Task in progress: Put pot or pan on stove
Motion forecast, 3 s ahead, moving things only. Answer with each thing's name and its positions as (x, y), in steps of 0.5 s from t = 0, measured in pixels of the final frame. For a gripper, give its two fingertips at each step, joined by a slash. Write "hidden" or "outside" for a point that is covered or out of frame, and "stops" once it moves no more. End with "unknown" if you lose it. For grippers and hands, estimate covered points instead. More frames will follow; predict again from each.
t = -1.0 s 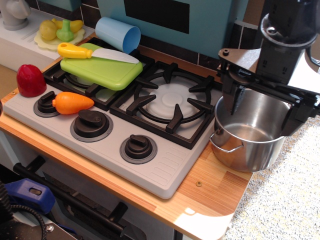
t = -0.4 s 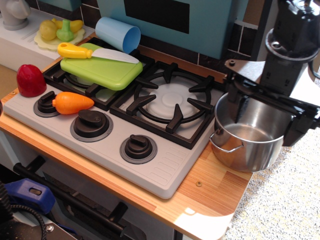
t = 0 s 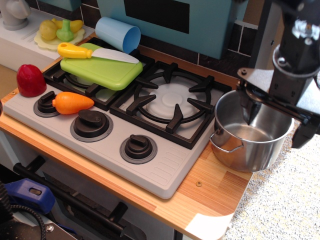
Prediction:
stainless steel pot: (250, 130) (250, 130) (248, 131) (225, 120) (185, 86) (185, 78) (189, 73)
black robot gripper: (249, 125)/(295, 148) (243, 142)/(284, 162) (255, 152)/(275, 166) (248, 139)/(260, 149) (206, 114)/(214, 121) (199, 102)/(205, 111) (198, 89)/(202, 98)

